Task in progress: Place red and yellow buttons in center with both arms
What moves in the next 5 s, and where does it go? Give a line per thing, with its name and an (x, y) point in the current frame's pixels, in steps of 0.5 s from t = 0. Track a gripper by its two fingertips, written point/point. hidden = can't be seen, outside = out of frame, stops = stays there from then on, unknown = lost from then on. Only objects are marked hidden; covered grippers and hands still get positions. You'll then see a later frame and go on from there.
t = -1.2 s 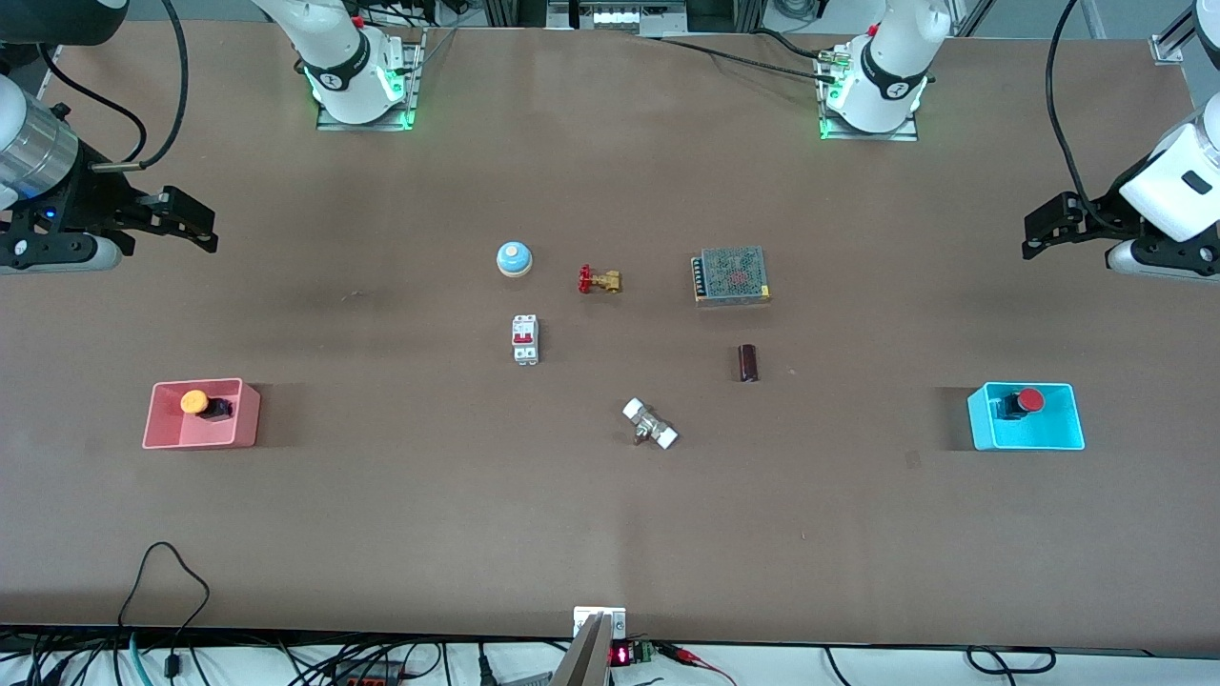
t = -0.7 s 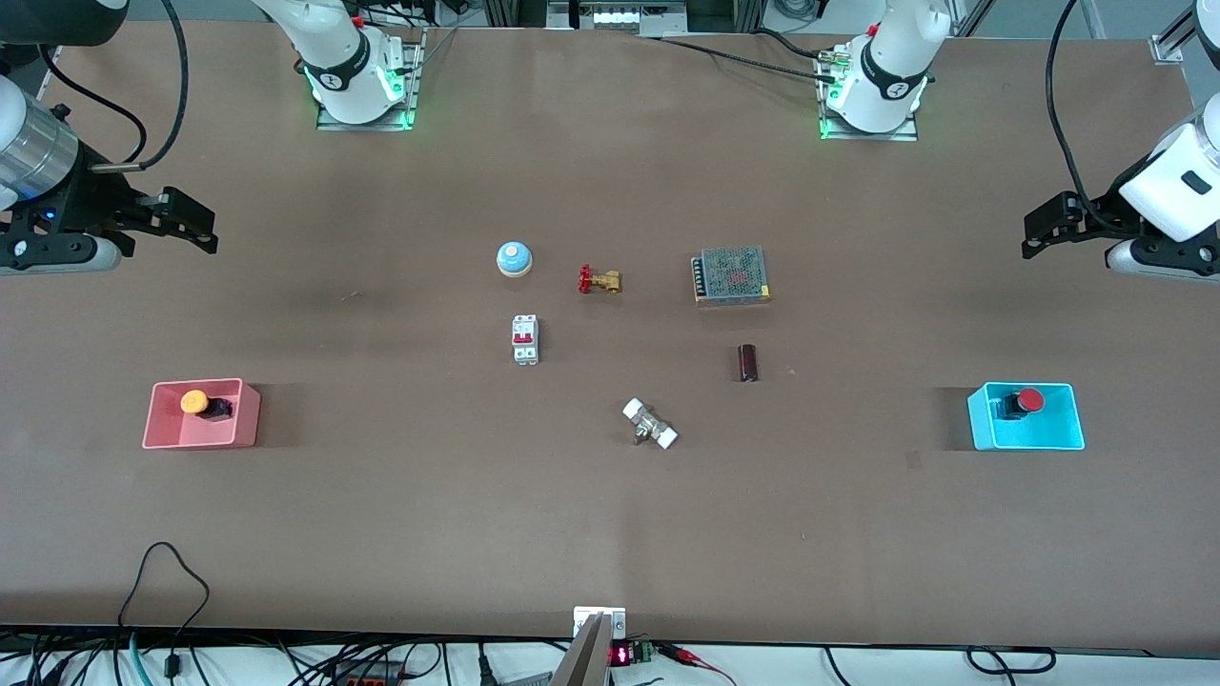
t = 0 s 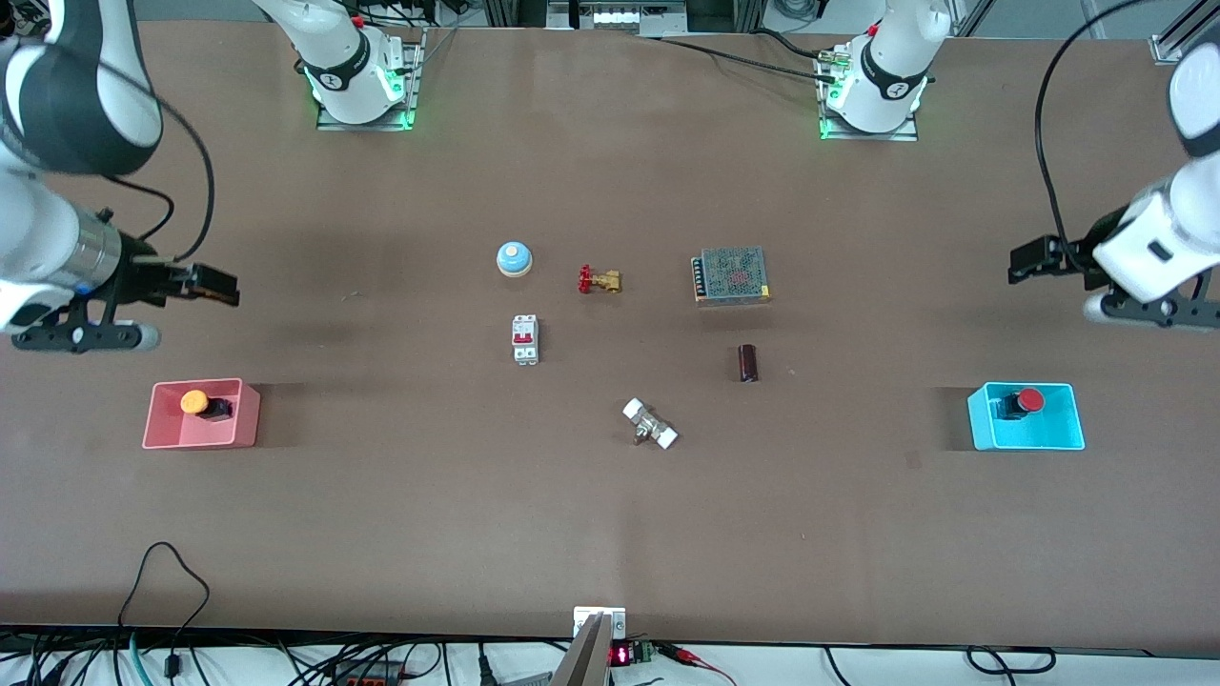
yellow push button: (204, 404) (204, 404) (204, 404) (204, 404) (204, 404) (204, 404) (204, 404) (204, 404) (204, 404) (183, 385) (287, 363)
robot's left gripper: (1011, 278)/(1081, 285) (1009, 350)/(1071, 350) (1006, 410)/(1062, 411) (1002, 408)/(1047, 409) (1013, 412)/(1033, 412) (1014, 375)/(1036, 378) (895, 357)/(914, 359) (848, 357)/(867, 358) stops
robot's right gripper: (165, 300)/(232, 299) (126, 369)/(190, 366) (136, 404)/(197, 396) (154, 419)/(211, 409) (163, 412)/(218, 402) (162, 409)/(217, 399) (168, 410)/(217, 401) (185, 410)/(214, 405) (191, 410)/(212, 406) (165, 395)/(188, 389) (279, 362)/(302, 359)

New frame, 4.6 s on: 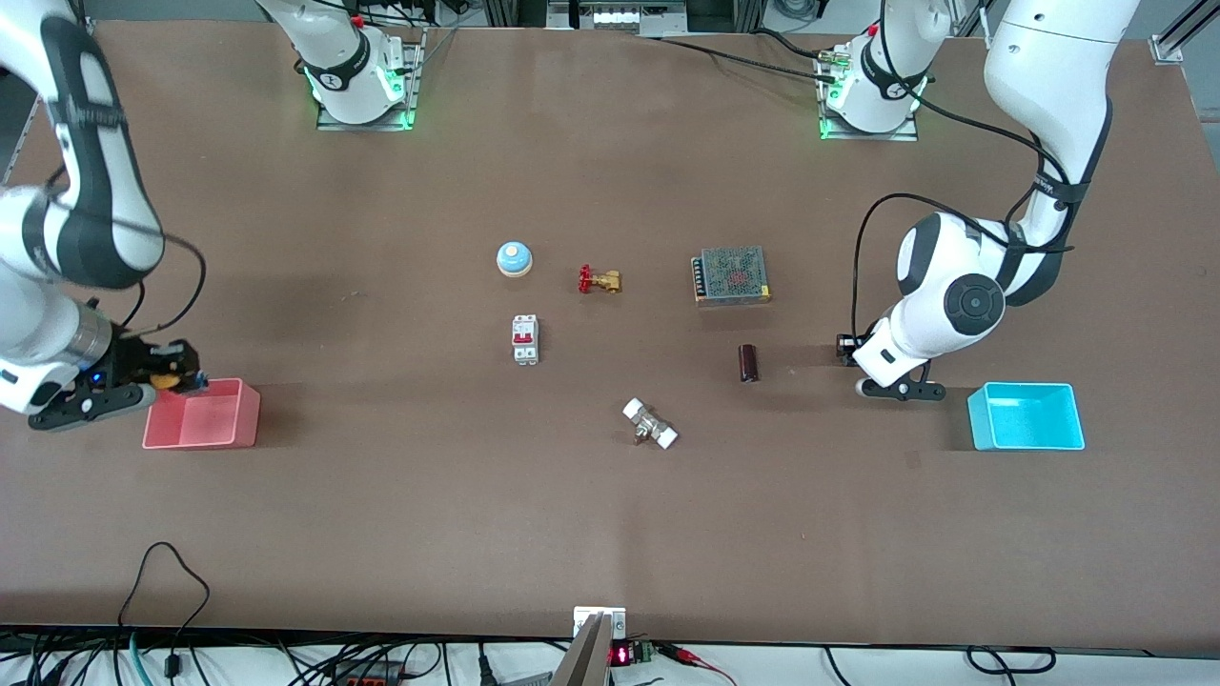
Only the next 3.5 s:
yellow push button: (177, 379) (317, 358) (365, 358) (413, 358) stops
robot's left gripper: (846, 356)/(864, 357) (838, 352)/(874, 354) (849, 352)/(902, 355) (903, 365)/(965, 373) (1017, 347)/(1091, 363) (1033, 318)/(1107, 336) (1034, 303)/(1110, 322) (1039, 291)/(1118, 306)
robot's right gripper: (168, 384)/(191, 378) (311, 364)/(334, 361) (385, 365)/(405, 362) (399, 363)/(418, 360) (393, 363)/(426, 358) (367, 374)/(418, 368) (249, 338)/(311, 335) (113, 258)/(184, 265)

